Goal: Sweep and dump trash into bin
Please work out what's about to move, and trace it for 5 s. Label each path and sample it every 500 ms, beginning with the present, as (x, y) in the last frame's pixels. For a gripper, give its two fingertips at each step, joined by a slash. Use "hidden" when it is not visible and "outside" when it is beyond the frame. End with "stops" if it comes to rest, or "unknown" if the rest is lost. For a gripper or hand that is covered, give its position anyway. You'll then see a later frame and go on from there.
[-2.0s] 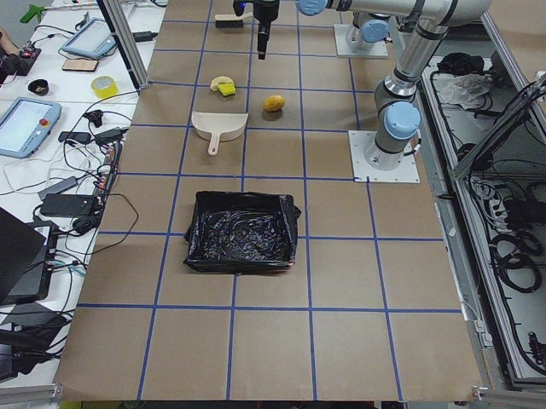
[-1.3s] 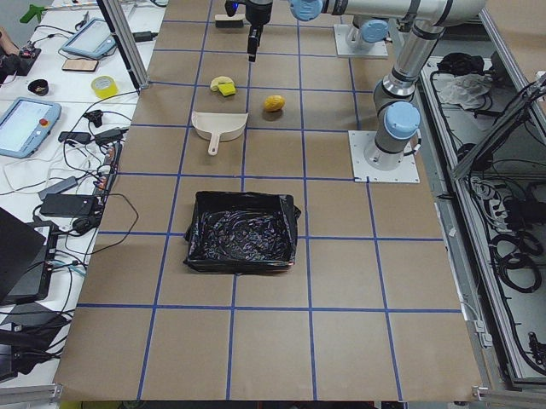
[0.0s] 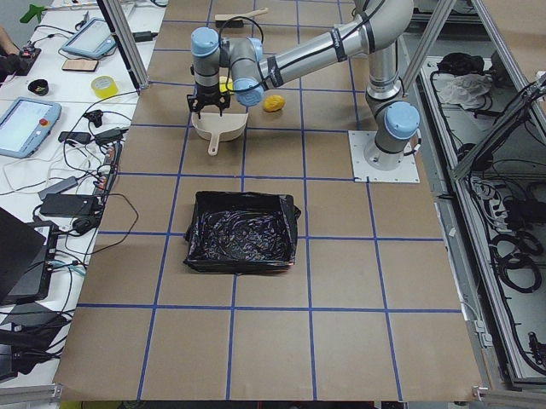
hand brush with black bristles: (238, 19) (238, 19) (238, 19) (238, 19) (238, 19) (238, 19) (238, 19) (238, 19) (236, 24) (233, 29) (233, 39)
robot's left gripper: (201, 117)/(221, 114) (201, 128)/(220, 127) (206, 132)/(224, 129) (207, 135)/(226, 134) (206, 138)/(228, 136) (207, 140)/(229, 138) (212, 140)/(225, 139) (215, 140)/(223, 140) stops
robot's right gripper: outside outside outside (253, 4)/outside (255, 15)/(253, 5) (256, 20)/(254, 11) (258, 22)/(257, 15) (257, 21)/(257, 18) (254, 16)/(254, 13) (252, 27)/(252, 24) (253, 45)/(252, 42)

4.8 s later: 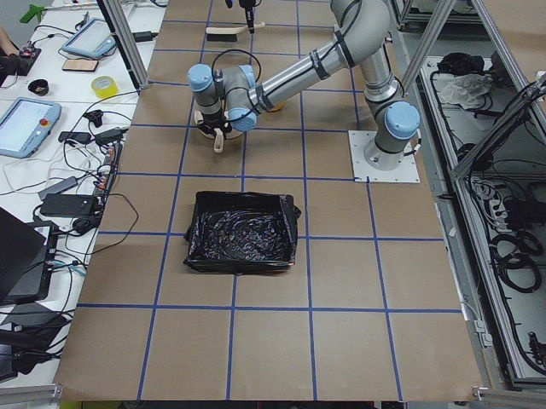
beige dustpan: (222, 125) (222, 125) (222, 124) (222, 125) (223, 125) (226, 126) (229, 126) (233, 127) (245, 128) (257, 129) (263, 130)
hand brush with black bristles: (232, 32) (234, 48) (236, 64) hidden hidden hidden hidden (241, 72) (250, 75) (259, 78) (264, 83)
robot's left gripper: (218, 138)/(225, 137) (217, 137)/(225, 137) (218, 137)/(225, 137) (218, 137)/(226, 137) (219, 138)/(226, 137) (219, 137)/(226, 137) (219, 137)/(226, 137) (228, 139)/(236, 138) (252, 140)/(260, 139) (260, 141)/(268, 141) (260, 141)/(268, 141)
robot's right gripper: (253, 37)/(252, 34) (254, 54)/(254, 50) (255, 67)/(255, 64) (257, 81)/(257, 77) (255, 98)/(256, 95) (251, 112)/(253, 109) (253, 99)/(255, 95) (257, 75)/(258, 71) (275, 74)/(276, 70) (284, 82)/(285, 78) (291, 90)/(292, 86)

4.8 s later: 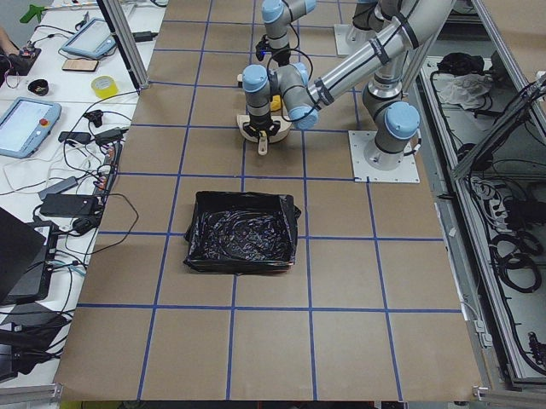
beige dustpan: (264, 130) (263, 130) (263, 130) (263, 130) (262, 130) (262, 129) (261, 129) (260, 129) (259, 129) (258, 129) (252, 137)
hand brush with black bristles: (264, 79) (265, 89) (267, 98) (267, 101) (264, 95) (249, 64) (234, 33) (227, 18) (226, 16) (226, 14) (230, 17)
yellow sponge: hidden hidden hidden hidden hidden hidden hidden hidden hidden (245, 123) (238, 134)
orange potato-shaped lump: (274, 103) (273, 108) (271, 114) (270, 117) (270, 118) (270, 117) (270, 117) (269, 117) (268, 117) (267, 117) (265, 125)
robot's left gripper: (260, 141)/(268, 141) (260, 141)/(268, 141) (260, 141)/(268, 141) (260, 141)/(268, 140) (260, 141)/(268, 140) (260, 141)/(267, 140) (259, 141)/(267, 140) (259, 141)/(267, 140) (259, 140)/(267, 140) (256, 141)/(264, 141) (247, 146)/(256, 144)
robot's right gripper: (287, 86)/(288, 82) (296, 95)/(297, 90) (297, 105)/(299, 102) (290, 115)/(293, 111) (289, 109)/(291, 104) (277, 79)/(278, 74) (256, 39)/(257, 35) (246, 16)/(247, 13) (243, 17)/(244, 14) (246, 18)/(246, 15) (249, 20)/(250, 18)

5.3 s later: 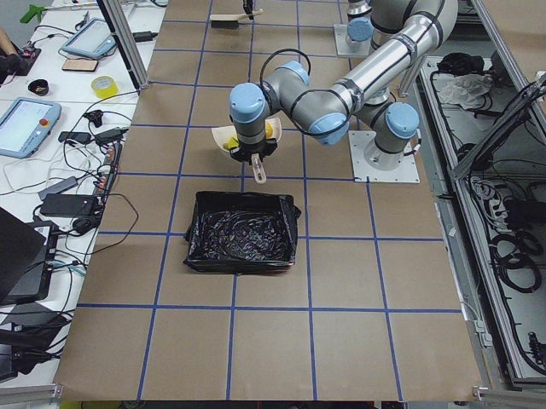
beige dustpan: (248, 143) (258, 171) (268, 199) (271, 213) (273, 228) (270, 236) (260, 236) (250, 237) (245, 226) (239, 216) (228, 205)
yellow sponge: (233, 142) (241, 171) (249, 199) (251, 209) (253, 220) (250, 225) (244, 226) (237, 227) (238, 229) (240, 232) (240, 239)
curved croissant piece: (237, 139) (246, 167) (254, 194) (256, 203) (257, 213) (258, 217) hidden hidden hidden (249, 234) (249, 234)
orange potato-shaped lump: (264, 130) (274, 156) (285, 181) hidden hidden hidden hidden hidden hidden (223, 239) (222, 239)
robot's left gripper: (252, 163)/(261, 161) (264, 193)/(274, 190) (273, 219)/(284, 216) (275, 235)/(286, 232) (276, 245)/(288, 241) (278, 254)/(291, 250) (270, 253)/(283, 250) (247, 240)/(260, 238) (236, 224)/(249, 222) (233, 212)/(246, 212) (230, 210)/(243, 209)
robot's right gripper: (252, 22)/(253, 19) (254, 22)/(254, 19) (254, 21)/(254, 18) (255, 23)/(255, 19) (254, 23)/(255, 17) (253, 20)/(254, 12) (251, 0)/outside outside outside outside outside

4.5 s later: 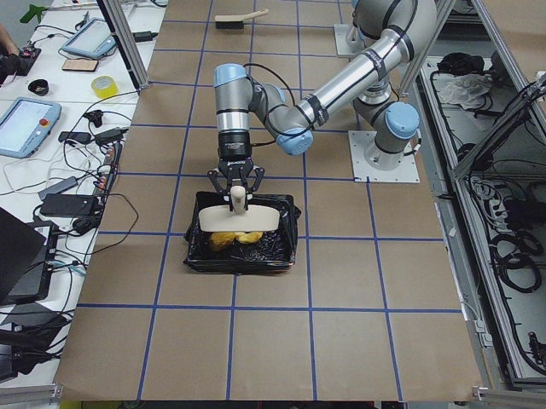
beige dustpan: (239, 216) (228, 205) (217, 195) (210, 172) (210, 135) (213, 124) (218, 120) (220, 122) (221, 125) stops
yellow sponge: (240, 232) (240, 239) (240, 247) stops
robot's left gripper: (233, 212)/(246, 212) (230, 210)/(243, 209) (213, 198)/(226, 199) (197, 173)/(209, 177) (200, 147)/(210, 149) (206, 128)/(215, 128) (210, 131)/(218, 132) (212, 138)/(220, 138) (212, 139)/(220, 139) (209, 138)/(223, 139) (206, 122)/(229, 123)

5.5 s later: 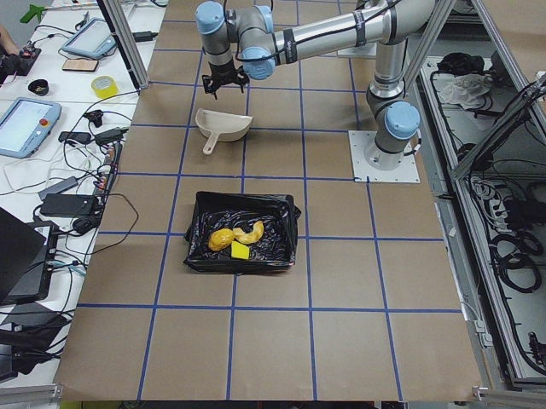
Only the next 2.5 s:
robot's left gripper: (218, 99)/(241, 93) (230, 86)/(251, 75) (241, 76)/(254, 59) (250, 72)/(256, 55) (256, 70)/(261, 53) (257, 70)/(261, 53)

